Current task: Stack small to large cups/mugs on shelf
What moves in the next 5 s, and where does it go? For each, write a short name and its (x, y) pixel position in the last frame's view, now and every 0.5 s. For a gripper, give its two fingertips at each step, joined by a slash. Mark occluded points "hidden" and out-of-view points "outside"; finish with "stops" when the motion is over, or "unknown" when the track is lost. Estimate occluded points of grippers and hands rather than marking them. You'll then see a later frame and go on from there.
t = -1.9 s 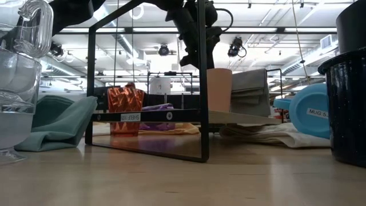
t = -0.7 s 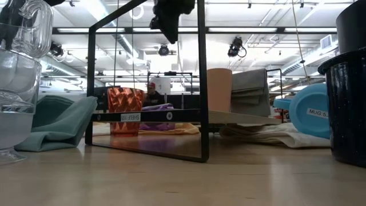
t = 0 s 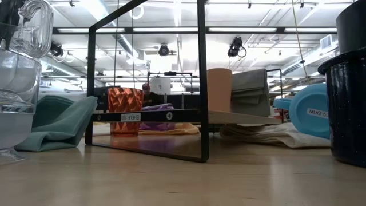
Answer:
robot's left gripper: outside outside (192, 4)/(192, 3) (153, 45)/(153, 45) (117, 75)/(118, 75) (112, 90)/(119, 87) (112, 94)/(120, 91) (114, 97)/(121, 95) (115, 97)/(122, 95) (116, 100)/(121, 97) (118, 105)/(122, 103)

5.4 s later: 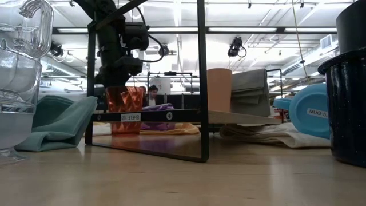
translucent orange faceted cup: (125, 110) (138, 89) (158, 66) (178, 56) (190, 66) (192, 74) (194, 81) (195, 83) (199, 85) (204, 87) (203, 87)
robot's left gripper: (121, 104)/(121, 104) (135, 87)/(135, 87) (149, 54)/(150, 53) (170, 57)/(170, 56) (175, 68)/(175, 68) (174, 72)/(174, 72) (181, 77)/(182, 77) (182, 79)/(182, 79) (183, 80)/(183, 79) (190, 87)/(190, 87) (186, 88)/(187, 88)

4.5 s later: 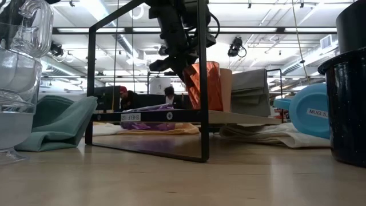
translucent orange faceted cup: (204, 87) (203, 87) (201, 86) (199, 84) (197, 87) (197, 88) (199, 87) (199, 87) (201, 89) stops
robot's left gripper: (190, 87)/(190, 87) (186, 88)/(187, 88) (186, 89)/(186, 89) (187, 76)/(188, 76) (185, 84)/(186, 83) (186, 84)/(186, 84) (188, 83)/(189, 83) (188, 83)/(190, 83) (190, 83)/(193, 81) (190, 83)/(194, 81) (190, 83)/(197, 79)

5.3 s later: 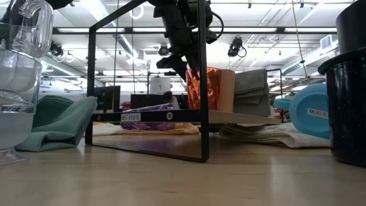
robot's left gripper: (189, 83)/(198, 79) (190, 83)/(198, 78) (190, 83)/(199, 77) (188, 70)/(197, 64) outside outside outside outside outside outside outside
robot's right gripper: outside outside outside outside outside outside outside outside (296, 19)/(295, 21) (318, 31)/(316, 37) (311, 58)/(310, 65)

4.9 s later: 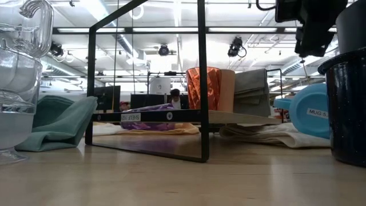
light blue mug: (316, 111) (316, 111) (316, 111) (312, 108) (312, 104) (313, 104) (301, 88) (252, 29) (199, 19) (173, 29) (172, 48)
robot's right gripper: (306, 49)/(304, 57) (329, 70)/(327, 74) (335, 78)/(332, 81) (315, 77)/(314, 82) (310, 65)/(310, 72) (318, 78)/(317, 85) (308, 75)/(308, 75) (257, 5)/(257, 6) (199, 9)/(199, 10) (165, 4)/(165, 5) (162, 36)/(162, 36)

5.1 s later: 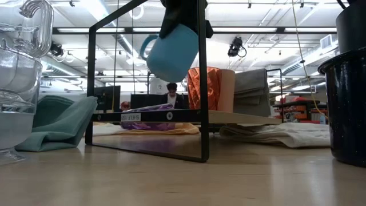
light blue mug: (172, 53) (180, 68) (187, 70) (186, 73) (186, 76) (183, 78) (182, 82) (180, 85) (180, 86) stops
robot's right gripper: (163, 38)/(163, 38) (168, 56)/(169, 56) (176, 60)/(177, 60) (176, 65)/(177, 65) (176, 67)/(177, 67) (172, 65)/(172, 65) (169, 73)/(169, 74) (169, 72)/(171, 74) (168, 72)/(171, 74) (167, 70)/(171, 72) (167, 67)/(171, 70)

